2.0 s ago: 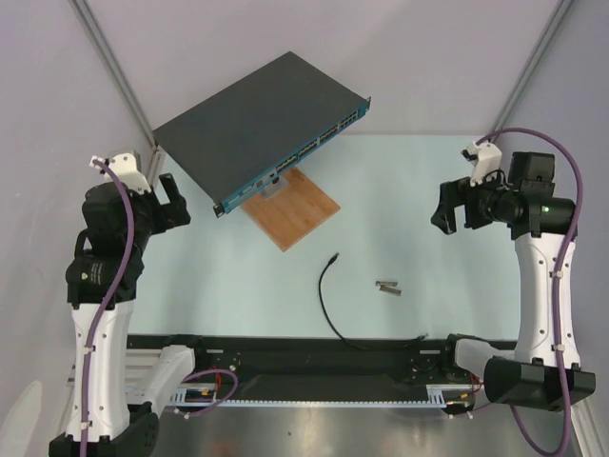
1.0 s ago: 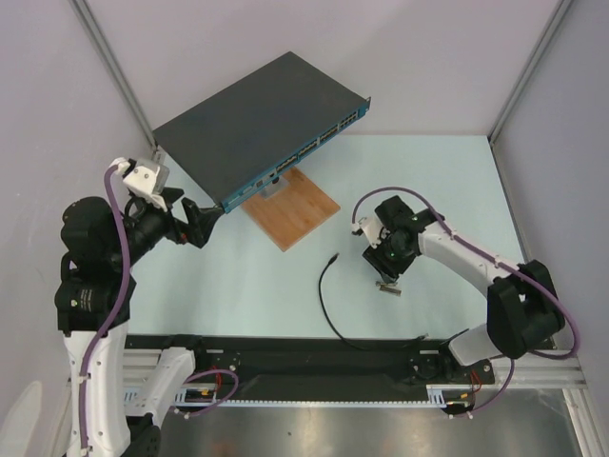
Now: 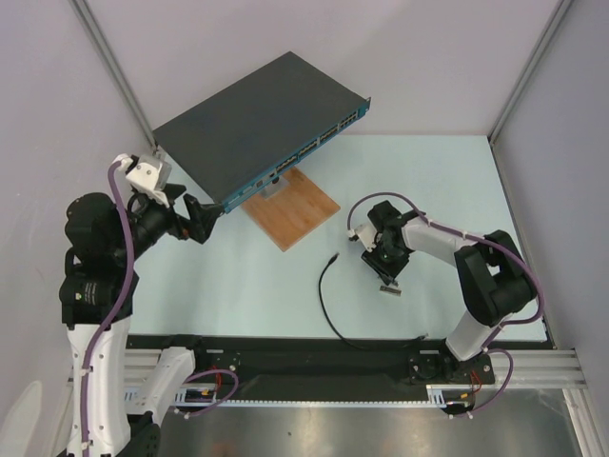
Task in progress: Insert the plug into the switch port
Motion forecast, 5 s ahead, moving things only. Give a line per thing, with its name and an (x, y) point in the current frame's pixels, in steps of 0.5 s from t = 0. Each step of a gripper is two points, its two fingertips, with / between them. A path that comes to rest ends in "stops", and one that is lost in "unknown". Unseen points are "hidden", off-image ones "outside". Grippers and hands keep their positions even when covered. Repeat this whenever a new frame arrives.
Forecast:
small silver transceiver plug: (388, 281) (387, 272) (389, 171) (364, 158) (350, 163) (343, 174) (341, 177) (331, 232) (324, 286) (320, 299) (322, 297)
robot's left gripper: (186, 186)/(221, 202) (187, 182)/(222, 199) (222, 169)/(250, 195) (305, 183)/(327, 211) (324, 175)/(347, 199) (333, 178)/(345, 189) (338, 186)/(338, 186) (327, 239)/(327, 239) (316, 303)/(316, 303) (312, 316)/(312, 316) (314, 314)/(314, 314)
robot's right gripper: (386, 283)/(392, 277) (386, 270)/(387, 270) (393, 165)/(393, 165) (363, 158)/(363, 158) (349, 163)/(349, 163) (342, 175)/(342, 175) (343, 176)/(349, 175) (370, 222)/(388, 187) (370, 279)/(368, 240) (345, 305)/(336, 277) (331, 304)/(324, 287)

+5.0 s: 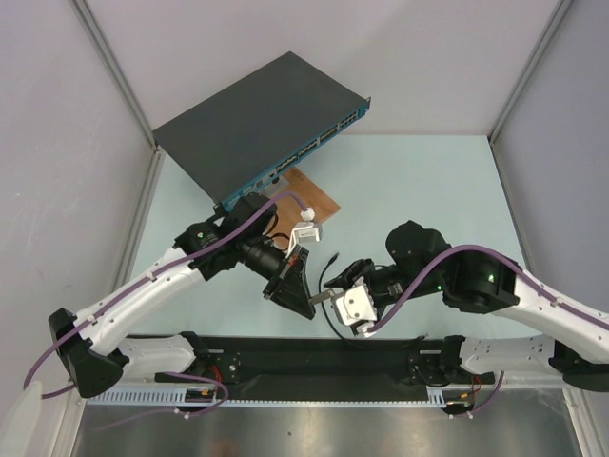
small silver transceiver plug: (322, 297) (322, 297) (330, 265) (348, 211) (364, 162) (355, 152) (346, 143) (344, 141) (347, 139) stops
robot's left gripper: (314, 314)/(314, 314) (314, 315)/(314, 315) (309, 238)/(311, 261) (197, 176)/(216, 182) (183, 204)/(190, 188) (193, 196)/(200, 180) (205, 190)/(209, 178) stops
robot's right gripper: (331, 305)/(324, 286) (328, 294)/(327, 290) (341, 253)/(341, 251) (380, 185)/(381, 184) (372, 167)/(373, 166) (361, 151)/(362, 150) (351, 147)/(352, 147) (346, 144)/(347, 143) (348, 143)/(349, 143) (357, 145)/(358, 144) (355, 144)/(356, 143)

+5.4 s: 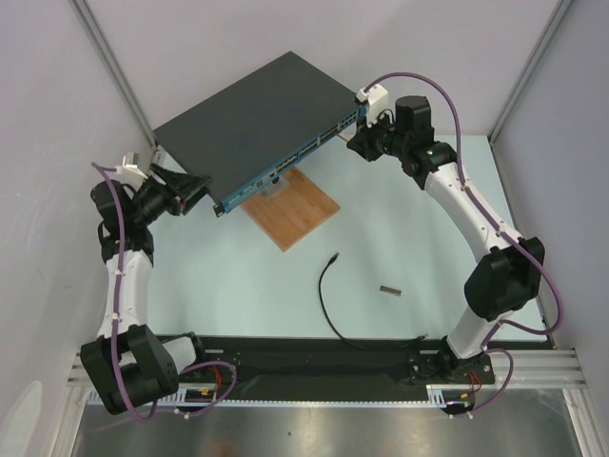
small silver transceiver plug: (346, 138) (347, 136) (347, 136) (345, 138) (344, 138) (344, 137) (348, 133) (351, 136) (365, 140) (356, 148) (350, 148)
robot's right gripper: (352, 143)/(352, 142) (351, 140)/(352, 140) (350, 141)/(351, 140) (349, 144)/(350, 144) (349, 144)/(349, 143) (349, 143)/(350, 142) (352, 137)/(352, 137) (357, 141)/(358, 140) (369, 150)/(369, 149) (357, 167)/(358, 167) (359, 149)/(360, 149)

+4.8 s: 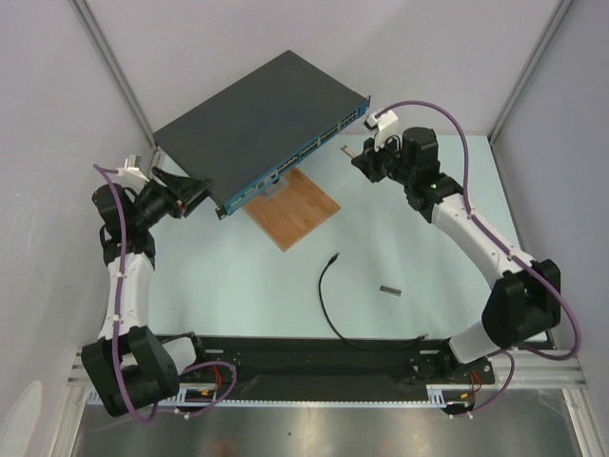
small silver transceiver plug: (350, 153) (350, 136) (345, 138) (347, 137) (348, 135) (346, 135) (346, 135) (346, 136) (345, 138) (346, 137) (347, 133)
robot's right gripper: (356, 159)/(357, 158) (356, 142)/(357, 141) (348, 144)/(348, 144) (352, 142)/(353, 141) (352, 142)/(352, 141) (349, 141)/(350, 140) (349, 142)/(350, 141) (350, 142)/(350, 142) (351, 146)/(352, 145) (351, 143)/(352, 143) (350, 140)/(351, 140)

